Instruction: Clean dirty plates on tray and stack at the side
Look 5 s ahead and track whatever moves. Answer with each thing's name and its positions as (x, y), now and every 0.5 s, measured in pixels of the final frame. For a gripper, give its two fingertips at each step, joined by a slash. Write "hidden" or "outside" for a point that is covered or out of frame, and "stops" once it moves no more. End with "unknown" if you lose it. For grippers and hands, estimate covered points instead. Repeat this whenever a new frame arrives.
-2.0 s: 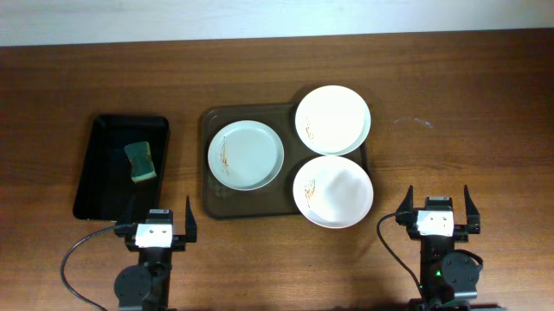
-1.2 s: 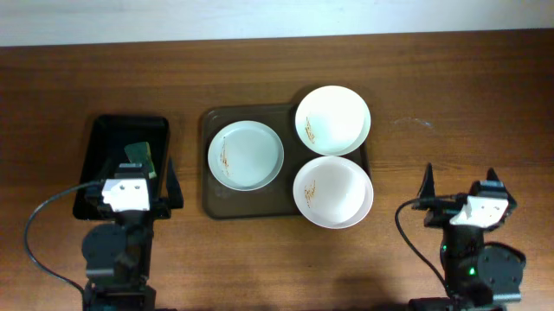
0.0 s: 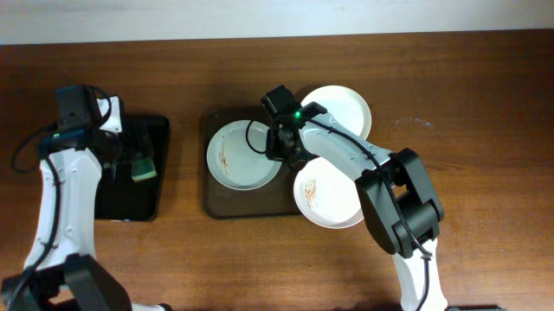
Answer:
green and yellow sponge: (140, 162) (140, 162) (142, 162) (146, 159) (178, 145) (223, 147) (230, 142) (241, 148) (238, 148) (213, 152) (172, 159)
robot's left gripper: (114, 152)/(150, 143) (118, 160)/(148, 152) (120, 156)/(141, 148) (154, 155)/(154, 155) (155, 166)/(155, 166) (232, 146)/(232, 146) (229, 131)/(229, 131) (231, 137)/(231, 137) (240, 172)/(240, 172) (213, 165)/(213, 165) (206, 150)/(206, 150)

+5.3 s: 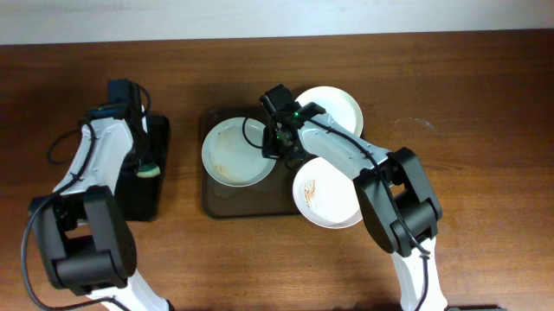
green and yellow sponge: (148, 163) (148, 163) (166, 153) (195, 136) (207, 130) (206, 132) (208, 143) (216, 150) (239, 152) (239, 164) (207, 142)
pale blue plate: (240, 152) (263, 121) (326, 118) (413, 144) (448, 154) stops
pinkish white plate: (333, 192) (333, 192) (333, 192) (333, 192) (333, 192) (319, 202) (288, 183) (263, 166) (254, 160) (253, 161) (258, 164)
robot's left gripper: (146, 157)/(146, 157) (147, 158)/(147, 158) (147, 143)/(147, 143) (207, 124)/(207, 124) (207, 124)/(207, 124) (206, 127)/(206, 127) (206, 129)/(206, 129) (217, 143)/(217, 143) (250, 149)/(250, 149) (253, 159)/(253, 159) (230, 155)/(230, 155)
robot's right gripper: (275, 153)/(275, 153) (292, 111)/(292, 111) (382, 86)/(382, 86) (476, 173)/(481, 179) (365, 184)/(390, 191) (360, 203)/(360, 203) (290, 170)/(303, 173) (296, 161)/(296, 161) (290, 165)/(290, 165) (289, 165)/(289, 165) (286, 166)/(286, 166)

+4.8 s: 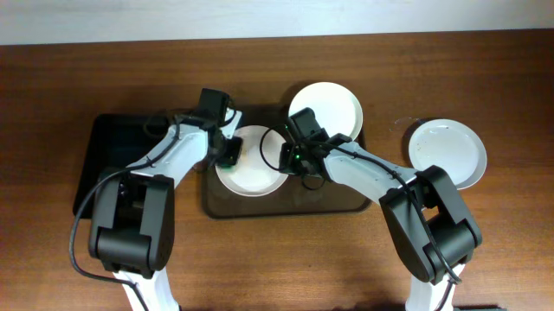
green and yellow sponge: (229, 155) (175, 123) (170, 123) (170, 122) (170, 122) (171, 120) (171, 119) (172, 119) (198, 115) (235, 122) (246, 148)
pinkish white plate: (253, 161) (267, 170) (274, 132) (289, 130) (304, 127) (446, 150) stops
greenish white plate: (325, 117) (325, 117) (325, 117) (325, 117) (325, 117) (325, 117) (325, 117) (302, 140) (293, 144) (275, 149) (269, 145)
robot's left gripper: (229, 156)/(229, 156) (181, 119)/(181, 119) (174, 119)/(174, 119) (174, 119)/(174, 119) (174, 118)/(174, 118) (175, 117)/(175, 117) (175, 115)/(175, 115) (177, 116)/(177, 116) (200, 107)/(200, 107) (240, 117)/(240, 117) (253, 144)/(253, 144)
robot's right gripper: (289, 164)/(289, 164) (304, 165)/(304, 165) (309, 134)/(310, 134) (306, 94)/(306, 94) (344, 118)/(344, 118) (476, 159)/(492, 173) (341, 122)/(355, 128) (310, 174)/(328, 178) (320, 135)/(333, 130) (305, 152)/(312, 153) (303, 145)/(303, 145)

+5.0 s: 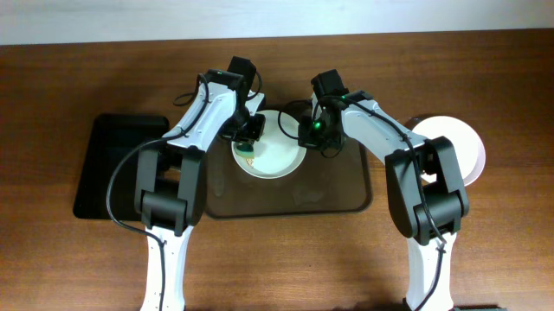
green and yellow sponge: (246, 145) (244, 163) (246, 145) (246, 132) (239, 126) (222, 110) (222, 109) (221, 110) (220, 111) (197, 125) (130, 166)
greenish white plate: (269, 144) (267, 147) (267, 142) (265, 139) (265, 140) (280, 133) (374, 115) (400, 112) (396, 113) (444, 142) (445, 148)
robot's left gripper: (254, 143)/(254, 143) (256, 156)/(256, 156) (236, 160)/(236, 160) (236, 159)/(236, 159) (235, 137)/(235, 137) (227, 107)/(227, 107) (227, 108)/(227, 108) (227, 108)/(227, 108) (226, 109)/(226, 109) (223, 109)/(223, 109) (120, 135)/(121, 135)
robot's right gripper: (303, 145)/(303, 145) (301, 146)/(301, 146) (300, 146)/(300, 147) (300, 145)/(300, 145) (299, 145)/(299, 145) (311, 149)/(311, 149) (487, 140)/(488, 140) (410, 127)/(410, 127) (395, 117)/(395, 117) (480, 175)/(481, 176) (417, 130)/(450, 147)

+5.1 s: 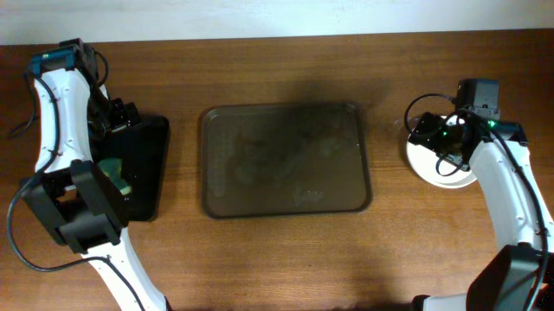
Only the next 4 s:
robot's left gripper: (104, 152)/(140, 136) (107, 154)/(145, 135) (108, 154)/(146, 135) (107, 153)/(146, 134) (99, 146)/(139, 126) (83, 172)/(136, 158) (122, 202)/(170, 195) stops
robot's right gripper: (417, 134)/(450, 151) (452, 99)/(502, 122) (438, 146)/(486, 158) (397, 185)/(438, 188) stops

